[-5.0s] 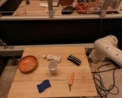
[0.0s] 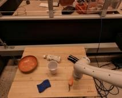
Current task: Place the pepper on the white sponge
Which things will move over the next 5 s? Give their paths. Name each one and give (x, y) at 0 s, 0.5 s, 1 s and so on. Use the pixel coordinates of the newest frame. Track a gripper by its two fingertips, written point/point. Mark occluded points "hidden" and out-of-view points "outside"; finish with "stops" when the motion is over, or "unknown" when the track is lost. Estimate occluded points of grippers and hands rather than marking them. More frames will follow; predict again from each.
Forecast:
orange carrot-shaped pepper: (71, 80) (70, 80) (69, 79) (68, 78) (67, 77) (66, 77) (64, 76) (63, 75) (62, 75) (61, 74) (60, 73)
robot's right gripper: (75, 86)/(74, 73) (74, 86)/(72, 73) (73, 87)/(71, 74) (72, 87)/(70, 74) (72, 87)/(69, 74) (71, 83)/(69, 74) (69, 81)/(67, 74) (64, 77)/(64, 76) (62, 75)/(62, 74) (61, 73)/(60, 72) (56, 73)/(56, 72)

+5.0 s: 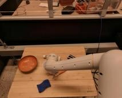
blue sponge: (44, 86) (44, 86) (43, 86) (43, 87) (43, 87) (43, 87) (43, 87) (43, 87) stops
robot's right gripper: (56, 73)/(56, 72) (53, 72)/(53, 71) (51, 73)/(50, 72) (49, 75)/(48, 74) (49, 77)/(48, 76) (48, 78)/(47, 77) (49, 80)/(46, 76) (50, 82)/(45, 72) (51, 80)/(46, 70) (48, 76)/(46, 72) (50, 77)/(46, 70)

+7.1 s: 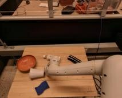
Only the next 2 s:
orange carrot-shaped pepper: hidden hidden (45, 68) hidden (44, 75)
white cup: (37, 73) (34, 75) stops
robot's right gripper: (46, 72)/(46, 71) (44, 70)/(43, 69) (42, 69)/(42, 68) (39, 75)/(39, 74) (42, 75)/(42, 74)

